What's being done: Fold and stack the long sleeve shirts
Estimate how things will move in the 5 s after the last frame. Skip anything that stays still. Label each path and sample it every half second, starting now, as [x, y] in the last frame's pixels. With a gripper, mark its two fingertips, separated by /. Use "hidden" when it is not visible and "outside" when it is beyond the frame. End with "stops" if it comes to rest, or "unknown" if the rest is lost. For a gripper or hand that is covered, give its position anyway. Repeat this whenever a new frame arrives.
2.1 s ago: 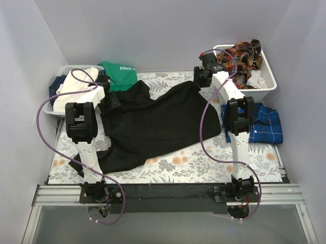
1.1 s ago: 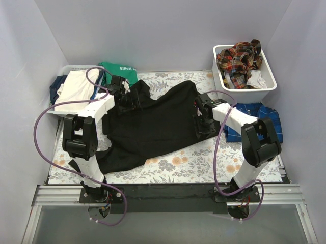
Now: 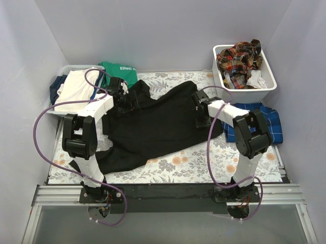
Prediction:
robot's left gripper: [131, 116]/[141, 112] [132, 123]/[139, 120] [132, 118]/[141, 114] [121, 123]/[134, 119] [110, 137]/[122, 130] [113, 155]/[123, 146] [111, 162]/[120, 153] [109, 162]/[116, 155] [111, 169]/[118, 161] [119, 166]/[119, 166] [111, 144]/[111, 144]
robot's right gripper: [200, 129]/[201, 129] [207, 133]/[207, 133] [215, 152]/[223, 153] [209, 143]/[217, 144] [202, 142]/[209, 143] [200, 143]/[207, 144] [199, 143]/[206, 144] [199, 144]/[206, 144] [199, 141]/[206, 142] [199, 140]/[205, 140] [207, 147]/[214, 148]

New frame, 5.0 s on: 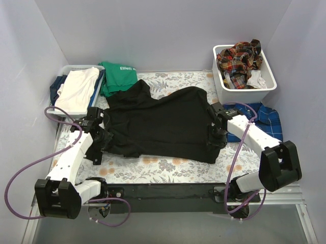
black long sleeve shirt: [158, 126] [157, 127] [157, 127] [156, 127] [156, 124] [156, 118] [158, 117] stops
robot's left gripper: [111, 146]/[111, 146] [111, 152]/[111, 152] [110, 152]/[110, 152] [108, 152]/[108, 152] [106, 143]/[106, 143] [110, 126]/[110, 126] [114, 120]/[114, 120] [117, 119]/[119, 118] [114, 120]/[126, 115] [95, 126]/[104, 116] [97, 142]/[103, 133]
robot's right gripper: [208, 150]/[215, 151] [209, 163]/[218, 164] [207, 161]/[214, 162] [212, 160]/[212, 160] [210, 147]/[210, 147] [209, 138]/[209, 138] [202, 130]/[211, 131] [197, 134]/[205, 134] [196, 143]/[204, 143] stops

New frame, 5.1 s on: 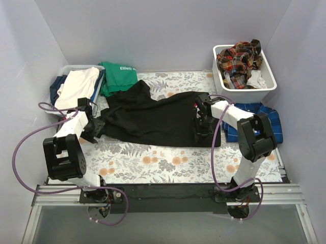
robot's left gripper: [97, 142]/[103, 133] [95, 137]/[99, 131] [98, 135]/[98, 134] [92, 113]/[92, 113] [123, 91]/[123, 90] [160, 90]/[161, 90] [189, 93]/[189, 93] [173, 93]/[183, 91] [117, 124]/[125, 118] [107, 131]/[114, 125] [102, 133]/[108, 126]
robot's right gripper: [195, 142]/[202, 142] [194, 143]/[202, 143] [194, 142]/[202, 142] [194, 139]/[201, 139] [194, 128]/[201, 128] [214, 104]/[222, 106] [222, 103]/[230, 106] [213, 109]/[222, 111] [196, 131]/[203, 132] [196, 141]/[203, 142] [203, 144]/[209, 146]

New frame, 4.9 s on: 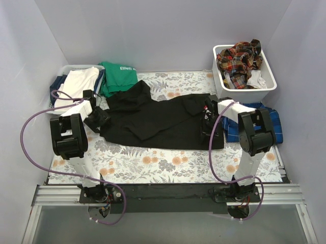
robot's left gripper: [102, 132]/[109, 126] [99, 134]/[105, 128] [90, 124]/[97, 117] [103, 123]/[109, 117] [106, 123]/[112, 117] [107, 124]/[113, 118] [115, 125]/[121, 121] [120, 128]/[126, 124] [118, 122]/[125, 117] stops
robot's right gripper: [200, 143]/[206, 144] [208, 147]/[214, 148] [210, 113]/[219, 115] [190, 104]/[198, 104] [185, 102]/[193, 100] [188, 104]/[188, 104] [179, 82]/[179, 82] [167, 78]/[167, 78] [167, 96]/[167, 96] [166, 99]/[166, 99] [156, 77]/[156, 77]

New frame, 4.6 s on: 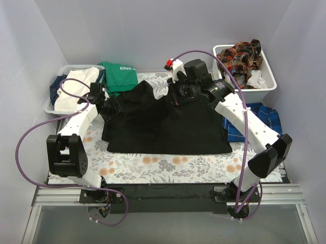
robot's left gripper: [118, 121]/[125, 116] [118, 121]/[125, 116] [118, 121]/[125, 116] [120, 121]/[126, 117] [122, 121]/[129, 116] [127, 122]/[133, 117] [131, 126]/[137, 122] [132, 131]/[138, 127] [131, 136]/[137, 133] stops
robot's right gripper: [166, 99]/[166, 99] [155, 76]/[155, 76] [162, 92]/[162, 92] [175, 122]/[175, 122] [186, 131]/[186, 131] [194, 127]/[194, 127] [181, 108]/[181, 108] [186, 139]/[190, 136] [184, 138]/[194, 136] [177, 127]/[184, 125] [182, 134]/[189, 132]

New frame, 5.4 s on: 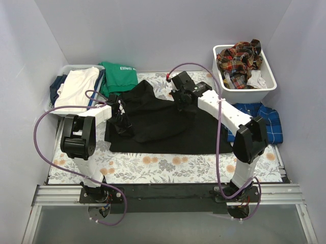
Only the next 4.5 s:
robot's right gripper: [180, 107]/[180, 107] [196, 156]/[204, 152] [192, 140]/[201, 139] [184, 129]/[191, 128] [195, 154]/[203, 151] [198, 158]/[205, 156] [199, 152]/[206, 150] [194, 145]/[203, 143] [196, 150]/[196, 150] [194, 122]/[194, 122]

